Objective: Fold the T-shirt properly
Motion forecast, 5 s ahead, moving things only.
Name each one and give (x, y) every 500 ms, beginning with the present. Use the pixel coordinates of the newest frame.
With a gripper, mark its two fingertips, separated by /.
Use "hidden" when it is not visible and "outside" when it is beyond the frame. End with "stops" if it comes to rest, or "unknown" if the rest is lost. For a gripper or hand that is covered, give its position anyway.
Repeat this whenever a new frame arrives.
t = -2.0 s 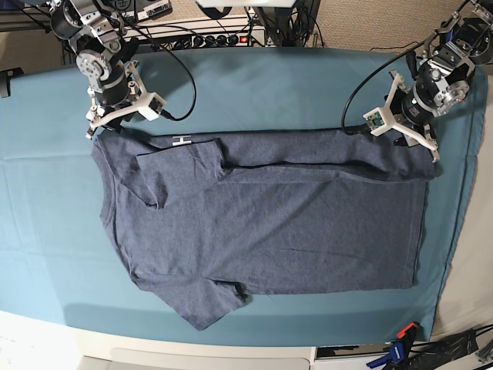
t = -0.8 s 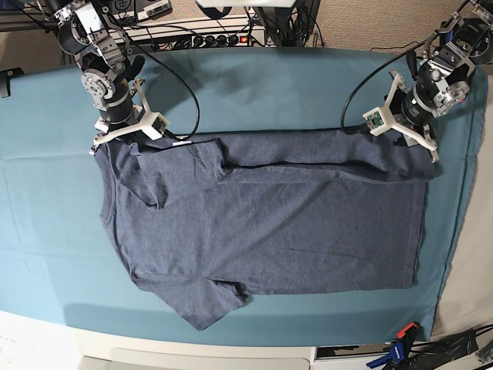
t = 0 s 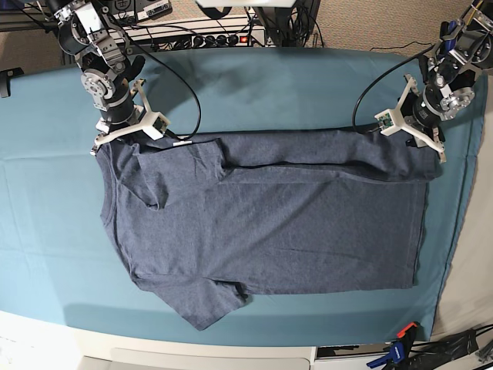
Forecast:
blue-grey T-shirt: (258, 214) (255, 208) (253, 201) (250, 182) (245, 162) (242, 158) stops
robot's left gripper: (410, 142)/(404, 128) (409, 135)/(409, 134) (411, 137)/(411, 136) (406, 100)/(406, 99) (404, 77)/(403, 76) (402, 78)/(402, 77) (403, 78)/(402, 77) (405, 79)/(404, 75) stops
robot's right gripper: (122, 139)/(121, 141) (115, 147)/(114, 148) (102, 124)/(102, 125) (95, 88)/(94, 89) (82, 70)/(82, 71) (70, 73)/(70, 74) (71, 73)/(70, 74) (76, 67)/(76, 68) (83, 62)/(77, 71) stops

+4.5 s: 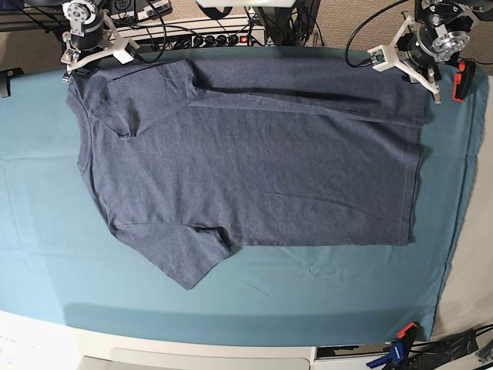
robot's left gripper: (406, 82)/(403, 72) (406, 82)/(403, 72) (406, 82)/(403, 72) (406, 82)/(403, 72) (406, 82)/(403, 72) (406, 82)/(403, 72) (409, 85)/(404, 71) (410, 73)/(405, 59) (404, 81)/(399, 66) (403, 89)/(398, 75) (403, 91)/(398, 77)
robot's right gripper: (82, 63)/(77, 73) (82, 63)/(77, 73) (82, 63)/(77, 73) (82, 63)/(77, 73) (82, 63)/(77, 73) (82, 63)/(77, 73) (82, 63)/(77, 73) (75, 64)/(69, 73) (42, 94)/(36, 100) (45, 132)/(37, 137) (73, 179)/(60, 180)

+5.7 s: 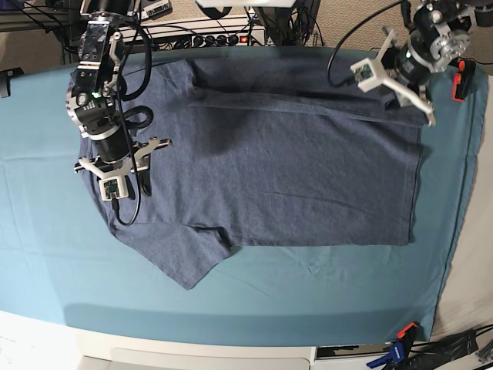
robot's left gripper: (387, 113)/(380, 98) (359, 162)/(349, 149) (355, 171)/(344, 161) (355, 171)/(345, 161) (333, 199)/(321, 189) (372, 246)/(359, 242) (418, 241)/(407, 242) (419, 226)/(409, 229) (421, 229)/(411, 231) stops
robot's right gripper: (150, 185)/(137, 188) (139, 189)/(125, 190) (137, 189)/(123, 189) (137, 187)/(124, 187) (140, 202)/(128, 202) (165, 226)/(153, 228) (172, 225)/(160, 228) stops

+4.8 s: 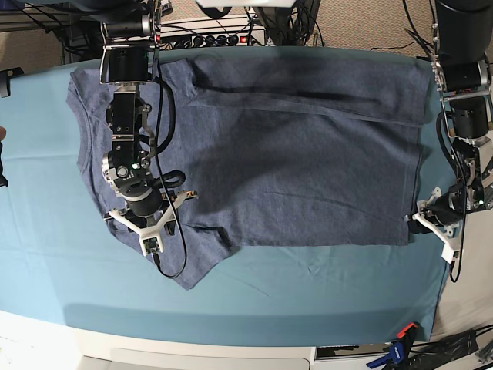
robot's left gripper: (423, 228)/(413, 230) (429, 238)/(418, 241) (431, 226)/(421, 230) (415, 227)/(405, 231) (406, 229)/(396, 233) (403, 230)/(402, 230) stops
robot's right gripper: (170, 224)/(157, 227) (170, 224)/(157, 227) (170, 224)/(157, 226) (170, 224)/(157, 226) (170, 221)/(158, 224) (154, 223)/(142, 225) (134, 231)/(113, 226) (136, 248)/(116, 242) (129, 240)/(109, 235) (141, 235)/(120, 232) (133, 228)/(125, 227)

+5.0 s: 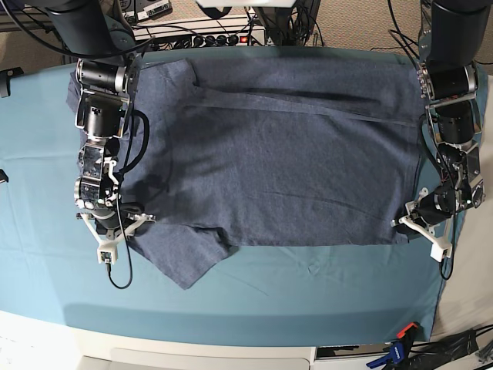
blue-grey T-shirt: (242, 156) (242, 156) (242, 156) (242, 156) (244, 152) (245, 147) (245, 146) (244, 142) (243, 134) (242, 130) (242, 127)
robot's left gripper: (402, 230)/(401, 231) (402, 230)/(402, 231) (403, 230)/(402, 231) (407, 231)/(406, 232) (390, 231)/(389, 231) (412, 228)/(412, 228) (416, 229)/(416, 230) (417, 209)/(416, 210) (425, 191)/(424, 191) (426, 173)/(426, 173) (425, 171)/(424, 171)
robot's right gripper: (133, 228)/(125, 227) (128, 226)/(127, 226) (130, 226)/(129, 226) (130, 223)/(129, 223) (115, 210)/(114, 210) (110, 186)/(109, 187) (109, 193)/(108, 193) (110, 187)/(109, 187) (113, 172)/(112, 172) (112, 163)/(111, 164) (113, 161)/(112, 161)

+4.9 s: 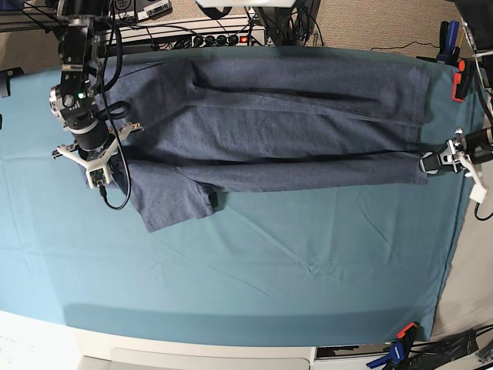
blue-grey T-shirt: (241, 129) (244, 123) (243, 120) (243, 119) stops
robot's left gripper: (425, 171)/(424, 171) (426, 171)/(426, 171) (428, 160)/(428, 160) (426, 153)/(426, 153) (429, 153)/(429, 153) (425, 138)/(425, 138) (425, 140)/(425, 140) (428, 141)/(423, 141) stops
robot's right gripper: (112, 162)/(111, 163) (97, 149)/(96, 150) (94, 144)/(93, 144) (97, 124)/(96, 125) (97, 118)/(96, 118) (98, 115)/(97, 115) (98, 115)/(97, 115) (100, 112)/(93, 114) (103, 110)/(88, 115) stops

